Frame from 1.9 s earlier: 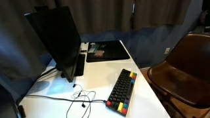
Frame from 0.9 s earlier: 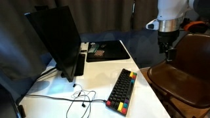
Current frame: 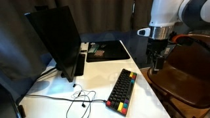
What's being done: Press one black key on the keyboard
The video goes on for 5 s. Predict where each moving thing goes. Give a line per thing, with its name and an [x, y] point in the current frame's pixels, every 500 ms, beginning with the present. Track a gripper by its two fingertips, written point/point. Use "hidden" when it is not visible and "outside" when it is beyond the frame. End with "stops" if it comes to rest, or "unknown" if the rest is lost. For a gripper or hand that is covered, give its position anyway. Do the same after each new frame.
gripper: [148, 63]/[154, 73] [135, 73]/[141, 84] [126, 81]/[128, 86] [121, 85]/[122, 86] [120, 85]/[120, 85] [119, 86]/[119, 86] [120, 86]/[120, 86] [120, 87]/[120, 87] [119, 87]/[119, 87] stops

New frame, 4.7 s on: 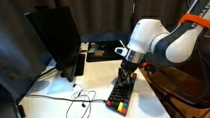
gripper: [118, 87]/[118, 87] [118, 88]/[118, 88] [117, 88]/[117, 88] [118, 87]/[118, 88] [118, 88]/[118, 88] [118, 88]/[118, 88] [118, 87]/[118, 88] [117, 85]/[117, 86] [117, 81]/[118, 83] [120, 72]/[122, 79] [126, 58]/[130, 67]

